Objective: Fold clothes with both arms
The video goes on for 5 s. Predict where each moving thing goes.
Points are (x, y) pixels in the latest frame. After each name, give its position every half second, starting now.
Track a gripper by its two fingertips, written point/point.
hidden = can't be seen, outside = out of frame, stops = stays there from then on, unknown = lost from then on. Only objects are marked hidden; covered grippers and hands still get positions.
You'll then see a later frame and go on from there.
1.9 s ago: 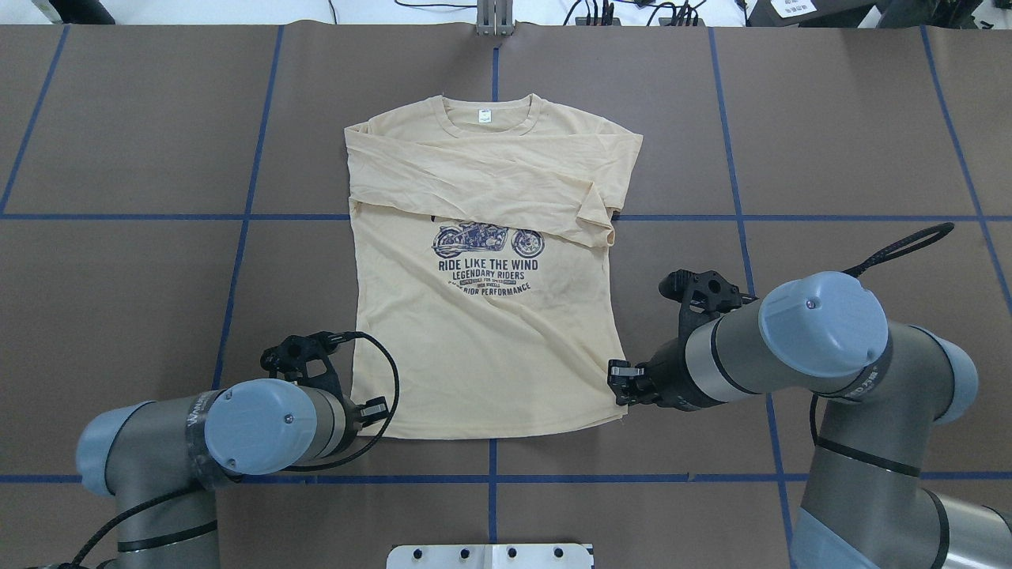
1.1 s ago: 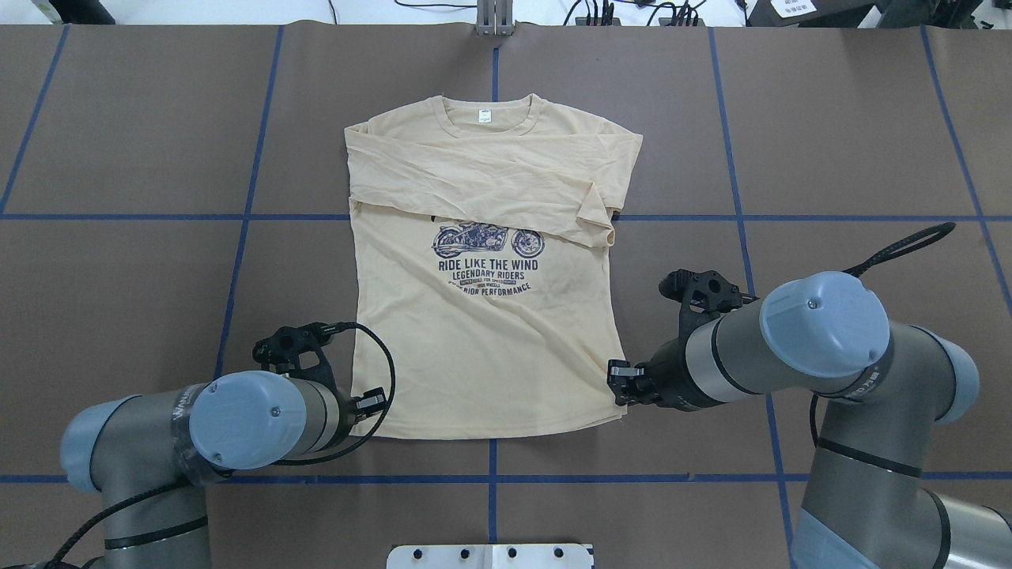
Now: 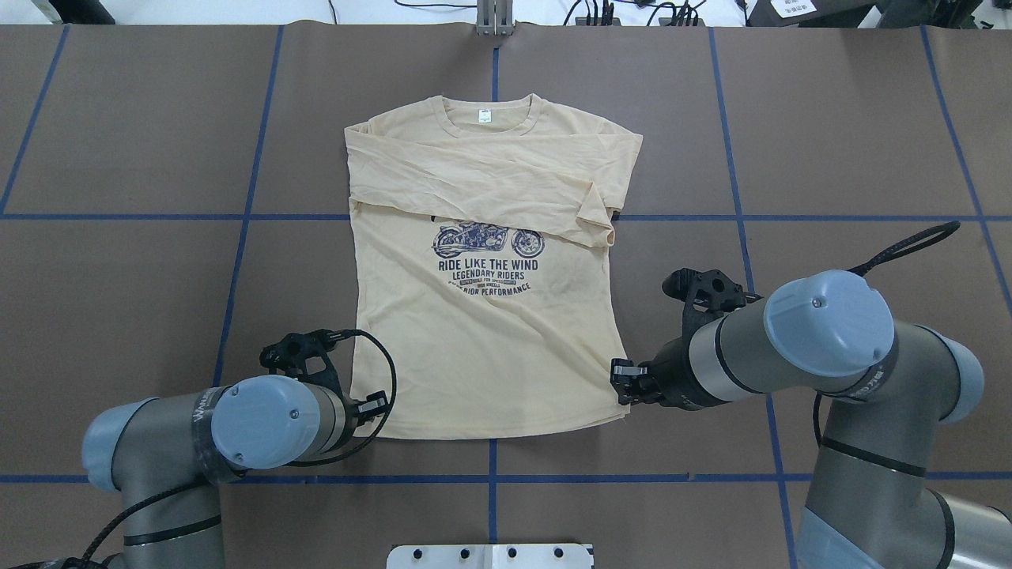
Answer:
cream printed T-shirt: (485, 269) (485, 270) (486, 270) (495, 283) (504, 307) (507, 327) (504, 271) (503, 246) (504, 234) stops
robot's left gripper: (335, 424)/(370, 413) (346, 421)/(366, 415) (359, 416)/(360, 415) (356, 419)/(357, 419) (355, 470)/(356, 469) (361, 482)/(362, 482) (355, 369)/(356, 368) (334, 248)/(335, 248) (355, 202)/(356, 202) (363, 196)/(363, 196) (365, 171)/(366, 171)
robot's right gripper: (622, 396)/(623, 397) (625, 396)/(627, 396) (628, 396)/(629, 397) (651, 408)/(652, 408) (669, 459)/(670, 459) (674, 443)/(676, 444) (657, 337)/(658, 338) (661, 251)/(662, 252) (656, 196)/(657, 196) (640, 171)/(641, 172) (632, 160)/(633, 160)

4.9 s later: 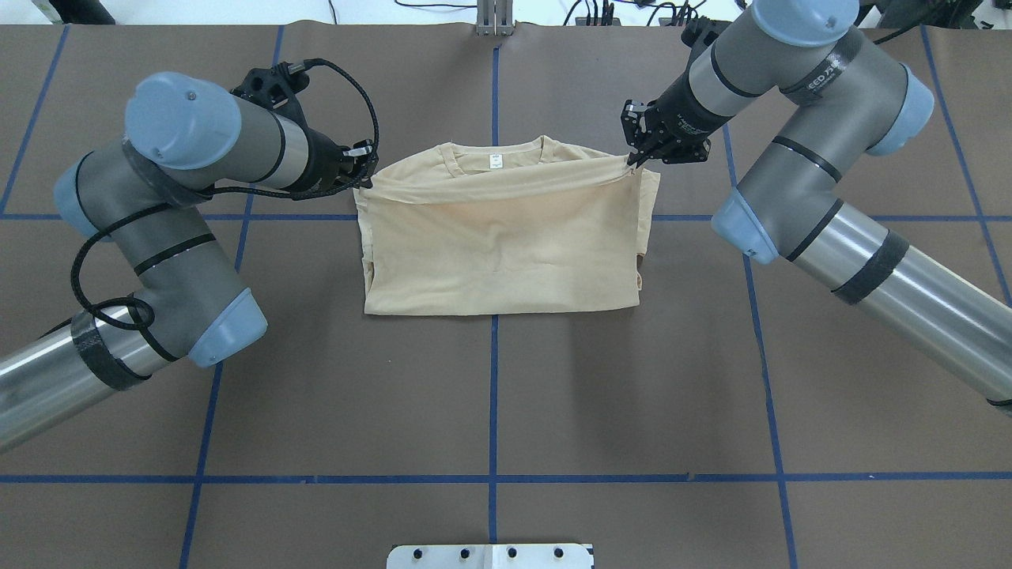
robot's left gripper: (366, 175)/(367, 175) (352, 153)/(352, 153) (363, 161)/(364, 161) (380, 166)/(380, 166) (378, 167)/(379, 167) (370, 161)/(371, 161) (378, 155)/(378, 154) (387, 152)/(388, 151) (364, 166)/(404, 137) stops
robot's right gripper: (631, 160)/(633, 161) (634, 156)/(635, 157) (636, 154)/(638, 155) (633, 157)/(635, 157) (629, 157)/(630, 157) (629, 153)/(630, 154) (625, 149)/(626, 149) (613, 148)/(616, 149) (601, 137)/(632, 151) (596, 169)/(646, 192) (594, 244)/(644, 266)

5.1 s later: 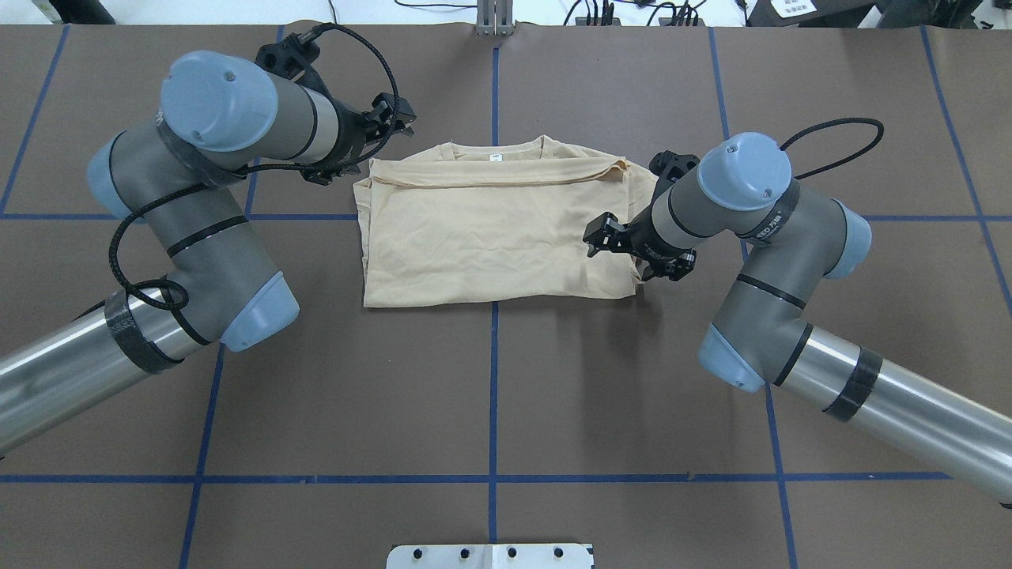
cream printed T-shirt: (503, 224) (503, 224) (502, 226) (501, 228) (485, 253) (486, 317) (488, 366) stops
robot's left gripper: (359, 166)/(408, 131) (360, 166)/(408, 131) (360, 166)/(409, 130) (360, 165)/(409, 130) (355, 167)/(404, 131) (341, 175)/(391, 139) (338, 183)/(389, 148) (340, 224)/(392, 192) (334, 278)/(382, 250) (331, 300)/(378, 274) (326, 303)/(371, 279)
robot's right gripper: (593, 251)/(642, 272) (592, 261)/(640, 281) (604, 269)/(630, 280) (614, 286)/(617, 287) (578, 336)/(581, 337) (528, 435)/(531, 436) (495, 496)/(509, 503) (488, 410)/(543, 440) (512, 317)/(567, 354) (519, 291)/(574, 329) (521, 286)/(575, 324)

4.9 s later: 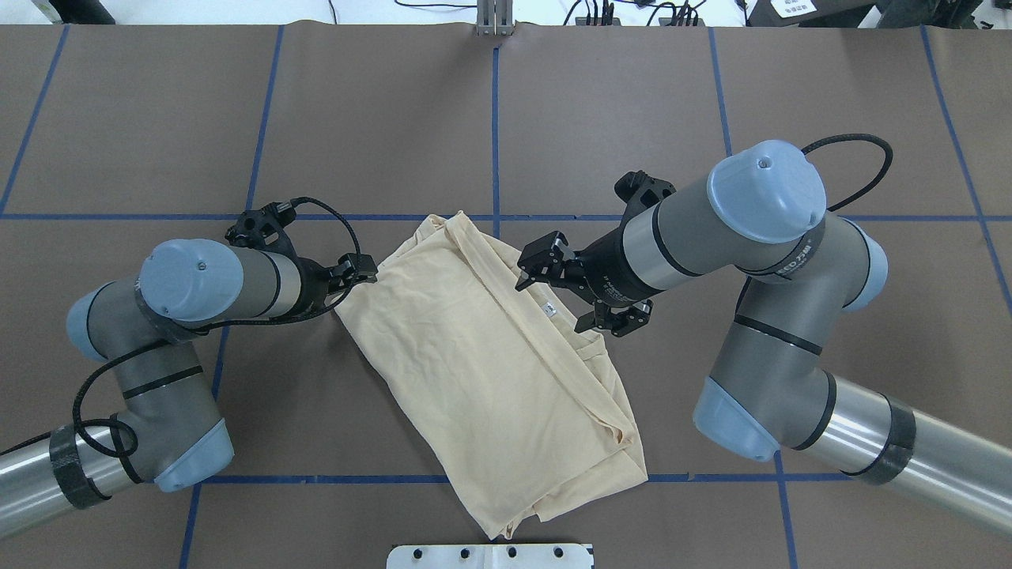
cream printed T-shirt: (489, 371) (489, 371) (490, 371) (495, 371) (502, 371) (503, 360) (491, 322) (477, 286) (467, 263) (462, 255) (460, 254)
robot's left gripper: (326, 303)/(372, 278) (328, 304)/(369, 281) (336, 304)/(371, 286) (359, 296)/(360, 296) (379, 277)/(380, 277) (407, 220)/(408, 219) (430, 172)/(431, 172) (422, 136)/(423, 135) (405, 122)/(406, 121) (368, 125)/(391, 110) (302, 162)/(348, 133)
robot's right gripper: (521, 286)/(575, 324) (523, 283)/(577, 321) (526, 281)/(580, 320) (529, 279)/(583, 318) (541, 273)/(594, 312) (552, 262)/(605, 302) (558, 257)/(610, 298) (565, 255)/(617, 296) (568, 258)/(619, 299) (557, 262)/(611, 296) (520, 300)/(581, 311)

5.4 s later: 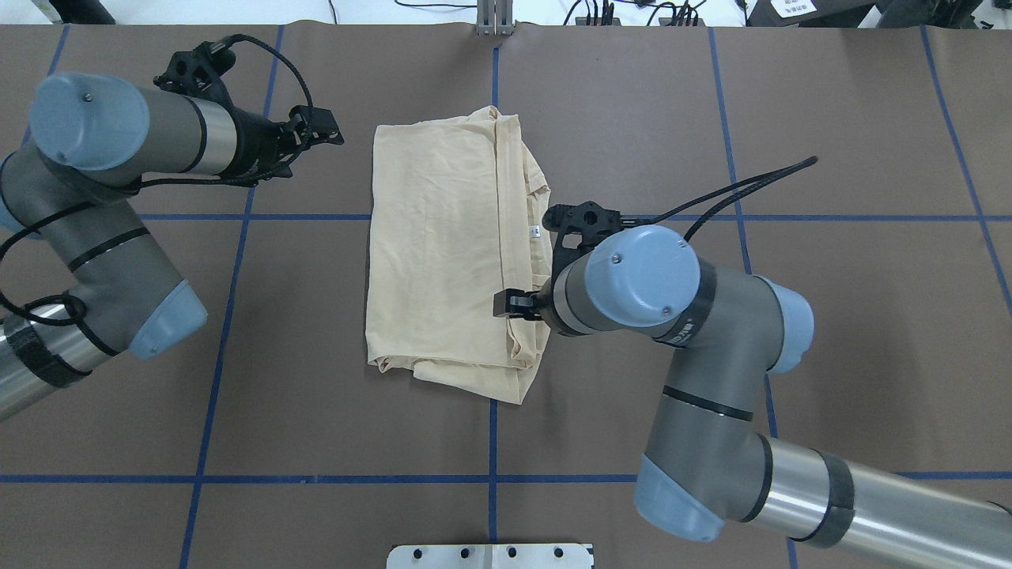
robot's right gripper: (496, 320)/(557, 316) (501, 327)/(558, 316) (510, 339)/(566, 325) (509, 341)/(565, 326) (524, 333)/(579, 318) (564, 322)/(619, 307) (547, 284)/(604, 269) (508, 232)/(562, 216) (495, 211)/(541, 197) (503, 214)/(546, 199) (515, 212)/(557, 197)

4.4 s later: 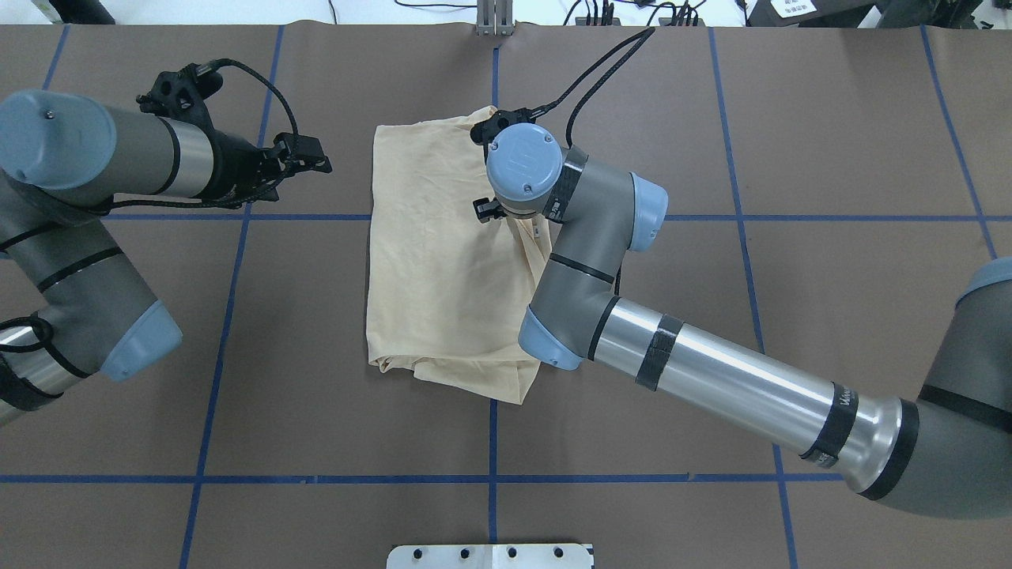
robot's right gripper: (501, 213)/(544, 198) (511, 214)/(553, 199) (542, 200)/(583, 183) (589, 187)/(630, 169) (563, 151)/(607, 133) (523, 134)/(569, 113) (507, 145)/(554, 122) (514, 154)/(560, 130) (535, 145)/(581, 122) (584, 109)/(632, 87) (587, 99)/(639, 81)

